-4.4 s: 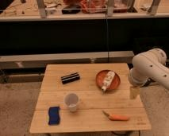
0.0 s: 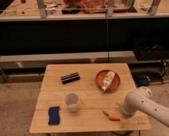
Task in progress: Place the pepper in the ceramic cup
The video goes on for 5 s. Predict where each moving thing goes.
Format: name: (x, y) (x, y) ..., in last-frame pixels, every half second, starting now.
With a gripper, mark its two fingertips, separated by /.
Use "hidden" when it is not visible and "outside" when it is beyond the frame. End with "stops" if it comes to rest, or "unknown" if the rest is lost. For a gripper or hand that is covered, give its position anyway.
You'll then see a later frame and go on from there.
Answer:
orange pepper: (118, 117) (118, 117) (117, 116) (115, 114) (113, 112) (111, 110) (110, 108) (108, 106) (106, 104) (104, 102) (103, 100)
robot's right gripper: (121, 128)/(116, 107) (121, 128)/(116, 108) (122, 129)/(117, 109) (120, 125)/(117, 113) (119, 120)/(119, 117) (119, 119)/(119, 118) (120, 116)/(120, 115) (120, 113)/(120, 111) (119, 109)/(119, 108) (117, 105)/(117, 104) (111, 101)/(111, 99)

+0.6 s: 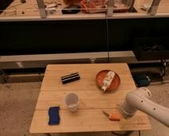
orange pepper: (118, 117) (116, 115) (115, 113) (113, 112) (111, 110) (109, 108) (108, 106) (106, 104) (104, 102) (102, 100) (101, 98)
robot's right gripper: (121, 128)/(116, 108) (121, 127)/(117, 110) (120, 124)/(117, 113) (119, 119)/(119, 118) (119, 119)/(119, 117) (120, 116)/(120, 115) (120, 112)/(120, 111) (119, 108)/(119, 107) (116, 104)/(116, 103) (109, 100)/(108, 99) (103, 99)/(103, 98)

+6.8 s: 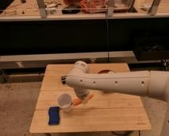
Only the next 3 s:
orange pepper: (81, 101) (77, 101) (76, 98) (74, 95) (71, 95) (68, 94) (65, 94)
translucent white cup: (65, 102) (62, 102) (61, 102) (59, 101) (59, 101) (61, 101) (62, 102)
robot's right gripper: (84, 101)/(83, 100) (80, 102)/(79, 99) (80, 98)/(79, 97) (76, 96)/(76, 95) (76, 90)/(76, 89) (74, 90)/(74, 88) (68, 93)/(67, 92)

